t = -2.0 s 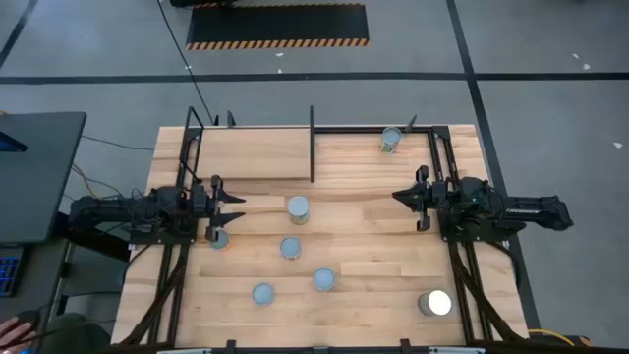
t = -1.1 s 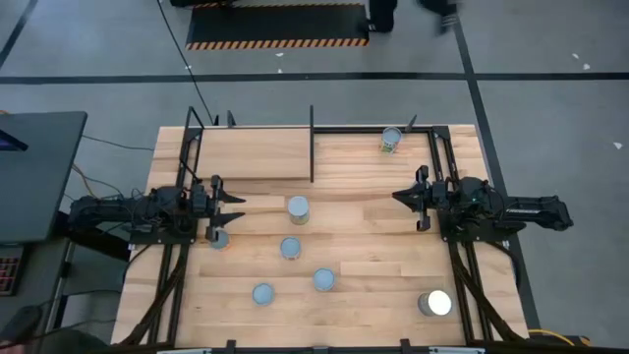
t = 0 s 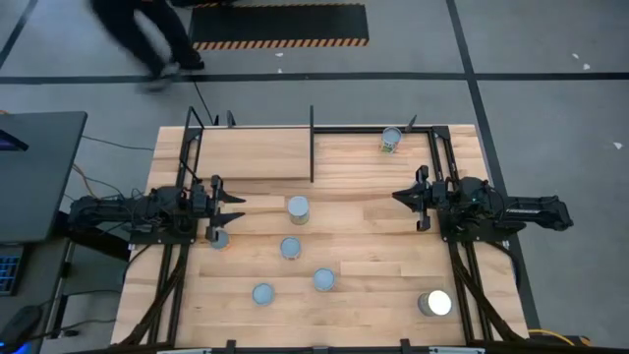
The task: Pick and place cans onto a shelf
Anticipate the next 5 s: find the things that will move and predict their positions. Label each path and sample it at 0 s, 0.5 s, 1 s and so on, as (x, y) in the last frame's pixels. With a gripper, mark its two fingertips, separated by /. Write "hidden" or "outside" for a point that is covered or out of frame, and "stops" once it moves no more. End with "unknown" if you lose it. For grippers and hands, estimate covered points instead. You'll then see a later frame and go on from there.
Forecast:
small can with pinkish label: (290, 249) (290, 249) (290, 249) (290, 249) (290, 249) (290, 249) (290, 249) (290, 249) (284, 237) (266, 206) (254, 164)
robot's left gripper: (246, 202)/(245, 213) (246, 202)/(245, 213) (236, 186)/(235, 197) (253, 195)/(254, 206) (272, 239)/(270, 251) (286, 240)/(285, 261) (290, 232)/(292, 257) (292, 238)/(294, 262) (296, 241)/(297, 259) (276, 216)/(279, 235) (247, 153)/(260, 163)

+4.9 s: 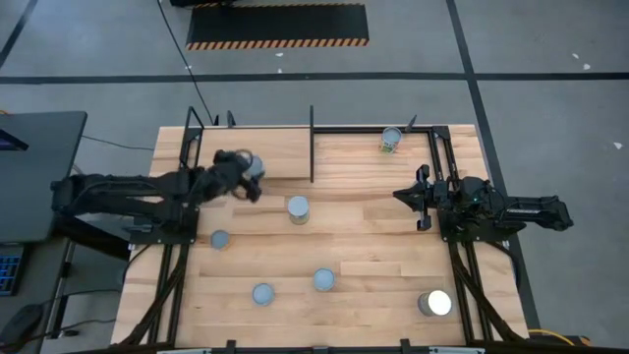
small can with pinkish label: (253, 168) (259, 146) (277, 133) (290, 140) (292, 138) (294, 138) (295, 141) (293, 142) (292, 139) (291, 134) (292, 133)
robot's left gripper: (251, 159)/(264, 171) (252, 135)/(266, 141) (274, 126)/(287, 135) (287, 134)/(299, 143) (288, 130)/(301, 140) (290, 129)/(303, 140) (291, 134)/(304, 146) (287, 131)/(300, 146) (281, 140)/(294, 151) (270, 125)/(282, 132) (271, 111)/(279, 115)
robot's right gripper: (392, 194)/(392, 192) (392, 194)/(392, 192) (398, 188)/(398, 186) (399, 184)/(398, 180) (389, 189)/(389, 180) (375, 186)/(377, 175) (370, 187)/(371, 176) stops

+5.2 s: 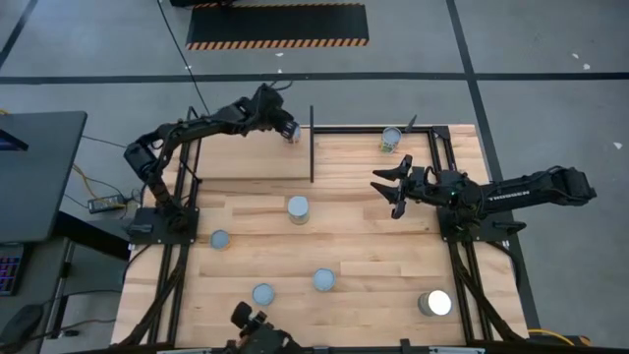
robot's left gripper: (280, 117)/(287, 121) (288, 131)/(292, 134) (280, 132)/(283, 136) (280, 131)/(283, 134) (282, 129)/(286, 132) (285, 133)/(287, 135) (294, 135)/(296, 136) (294, 129)/(296, 131) (290, 153)/(291, 155) (295, 226)/(296, 229) (290, 241)/(291, 245)
robot's right gripper: (370, 182)/(372, 171) (370, 181)/(372, 171) (369, 181)/(372, 171) (369, 181)/(372, 171) (369, 181)/(372, 171) (369, 181)/(372, 171) (369, 181)/(372, 170) (369, 181)/(372, 170) (366, 183)/(370, 172) (368, 197)/(372, 183) (397, 187)/(414, 172)

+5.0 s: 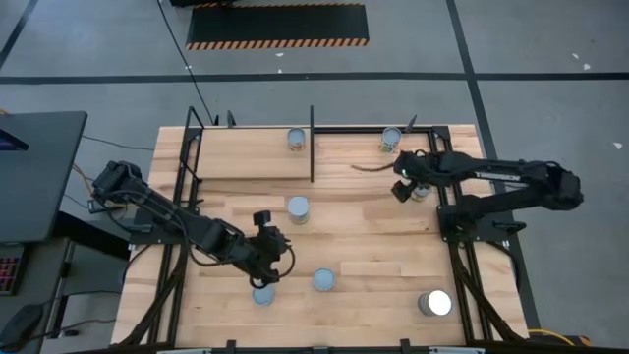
small can with yellow-green label: (421, 191) (421, 192) (407, 192) (385, 191) hidden hidden hidden (306, 243) hidden hidden hidden
robot's left gripper: (290, 240)/(290, 245) (289, 236)/(291, 250) (290, 237)/(291, 250) (269, 225)/(271, 240) (252, 232)/(253, 248) (234, 230)/(237, 245) (268, 234)/(272, 251) (295, 234)/(301, 258) (310, 230)/(314, 253) (306, 230)/(310, 253) (308, 236)/(311, 255)
robot's right gripper: (399, 186)/(417, 172) (410, 192)/(430, 182) (408, 200)/(423, 192) (353, 210)/(362, 195) (316, 244)/(317, 226) (301, 254)/(302, 232) (321, 251)/(322, 227) (338, 241)/(343, 217) (345, 246)/(350, 222) (348, 252)/(352, 228) (348, 252)/(352, 228)

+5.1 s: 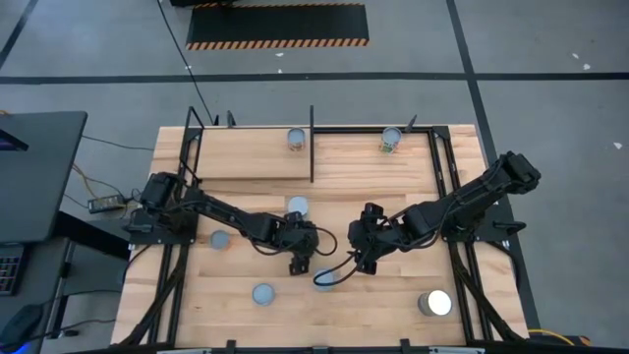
robot's left gripper: (308, 236)/(311, 255) (300, 214)/(300, 235) (285, 149)/(289, 168) (294, 150)/(295, 166) (296, 146)/(297, 162) (293, 141)/(295, 157) (295, 150)/(297, 166) (295, 145)/(297, 165) (298, 144)/(300, 165) (284, 162)/(287, 183) (299, 220)/(297, 244)
robot's right gripper: (348, 252)/(352, 228) (349, 254)/(351, 230) (343, 253)/(344, 228) (337, 241)/(339, 217) (336, 238)/(338, 214) (336, 239)/(338, 215) (336, 240)/(338, 216) (336, 240)/(338, 216) (336, 240)/(338, 216) (334, 246)/(333, 222) (335, 253)/(333, 230)

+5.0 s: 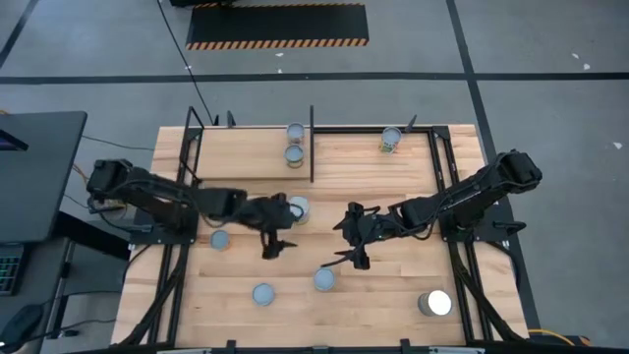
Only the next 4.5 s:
tall can with silver lid: (298, 209) (298, 209) (298, 209) (299, 207) (301, 204) (286, 191) (271, 179) (256, 147) (263, 130) (270, 128)
robot's left gripper: (299, 220)/(297, 244) (299, 192)/(304, 215) (292, 193)/(299, 214) (294, 194)/(302, 214) (298, 191)/(307, 210) (303, 191)/(311, 208) (277, 175)/(289, 193) (242, 135)/(261, 138) (256, 117)/(274, 121) (262, 119)/(281, 123)
robot's right gripper: (335, 253)/(333, 230) (333, 250)/(333, 227) (331, 249)/(332, 226) (331, 249)/(331, 226) (331, 249)/(331, 226) (331, 249)/(331, 226) (331, 252)/(332, 229) (326, 248)/(328, 225) (332, 238)/(335, 215) (343, 243)/(347, 219)

